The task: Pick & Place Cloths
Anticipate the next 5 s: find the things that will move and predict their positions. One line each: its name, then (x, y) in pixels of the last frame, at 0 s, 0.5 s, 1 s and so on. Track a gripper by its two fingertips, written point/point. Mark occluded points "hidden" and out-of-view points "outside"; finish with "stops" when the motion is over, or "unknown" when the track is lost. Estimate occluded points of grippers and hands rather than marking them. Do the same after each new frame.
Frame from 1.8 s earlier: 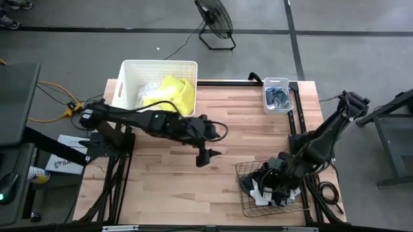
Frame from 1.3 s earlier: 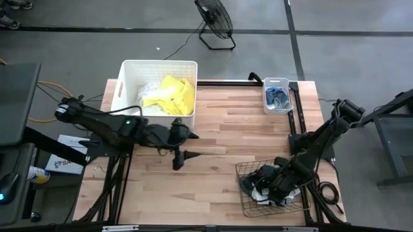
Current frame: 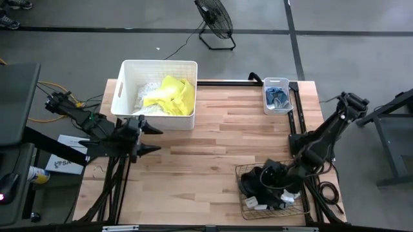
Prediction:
robot's left gripper: (163, 134)/(161, 148) (160, 135)/(157, 149) (160, 134)/(157, 149) (160, 134)/(157, 149) (160, 135)/(157, 149) (160, 135)/(157, 149) (160, 136)/(156, 150) (158, 132)/(154, 146) (159, 135)/(156, 148) (157, 133)/(153, 147) (157, 134)/(152, 147)
robot's right gripper: (259, 193)/(261, 187) (265, 191)/(269, 186) (269, 192)/(274, 187) (267, 196)/(274, 187) (273, 199)/(281, 191) (272, 196)/(283, 192) (271, 183)/(280, 181) (260, 157)/(263, 151) (265, 184)/(269, 179) (261, 183)/(268, 179) (254, 190)/(264, 185)

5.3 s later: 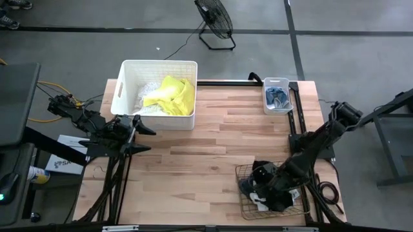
robot's left gripper: (157, 135)/(152, 149) (156, 135)/(151, 149) (156, 136)/(151, 150) (156, 136)/(151, 150) (152, 133)/(147, 147) (149, 130)/(144, 144) (149, 124)/(146, 138) (153, 123)/(151, 136) (153, 121)/(151, 132) stops
robot's right gripper: (262, 195)/(273, 190) (265, 206)/(276, 202) (262, 195)/(271, 192) (260, 172)/(264, 167) (255, 160)/(257, 153) (250, 161)/(243, 151) (244, 145)/(239, 133) (262, 137)/(257, 125) (261, 133)/(257, 122) (255, 137)/(252, 127) (252, 132)/(252, 123)

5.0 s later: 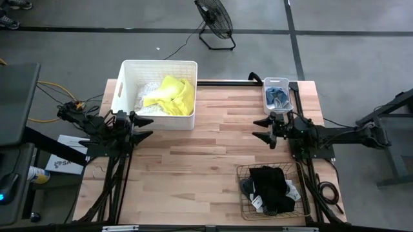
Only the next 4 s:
robot's left gripper: (154, 121)/(153, 132) (154, 122)/(153, 132) (154, 121)/(155, 132) (159, 134)/(156, 147) (162, 146)/(156, 159) (162, 141)/(159, 155) stops
robot's right gripper: (252, 132)/(252, 123) (252, 133)/(252, 124) (253, 137)/(252, 127) (254, 140)/(253, 129) stops

